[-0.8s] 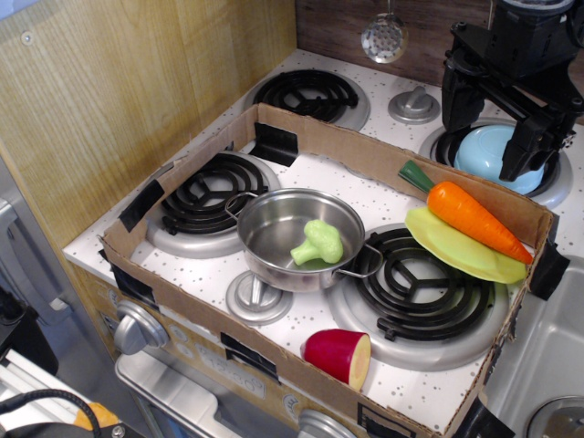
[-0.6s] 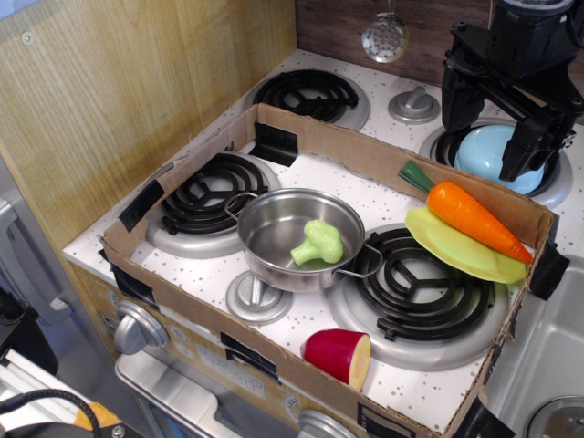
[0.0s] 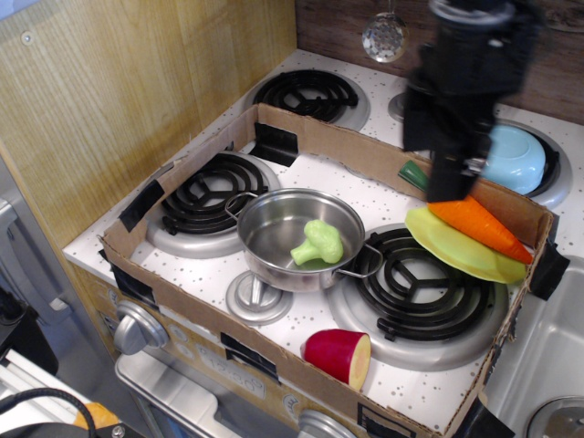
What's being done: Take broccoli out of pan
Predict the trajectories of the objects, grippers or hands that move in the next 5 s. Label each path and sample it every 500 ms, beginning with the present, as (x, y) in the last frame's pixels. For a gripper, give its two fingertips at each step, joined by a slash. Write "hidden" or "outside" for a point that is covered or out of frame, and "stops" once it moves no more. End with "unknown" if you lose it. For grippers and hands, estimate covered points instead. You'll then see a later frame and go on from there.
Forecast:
green toy broccoli: (318, 243) (318, 243) (318, 243) (318, 243) (318, 243) (319, 244) (320, 248) (304, 190) (256, 162) (239, 156) (245, 164)
black robot gripper: (442, 200)/(416, 150) (360, 226)/(374, 174) (328, 229)/(358, 180) (305, 242)/(338, 196) (286, 261)/(317, 213) (299, 272)/(326, 231) (308, 269)/(320, 246) (291, 211)/(304, 188) (242, 183)/(256, 161) (227, 177)/(241, 154) (235, 183)/(248, 162)

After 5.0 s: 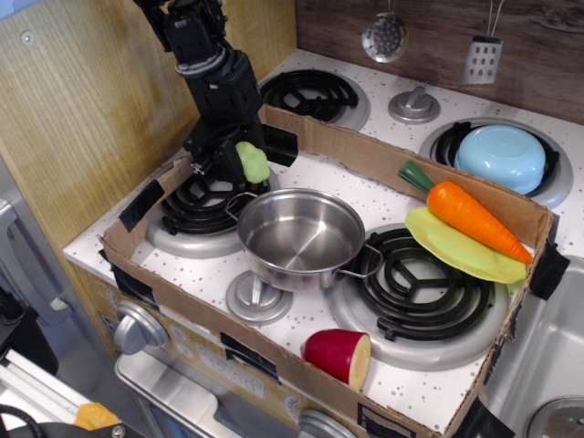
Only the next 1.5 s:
green toy broccoli: (245, 164) (238, 166) (232, 168) (226, 169)
black robot gripper: (235, 183)/(248, 162) (247, 169)/(267, 140) (260, 154)/(286, 118) (273, 139)/(305, 96)

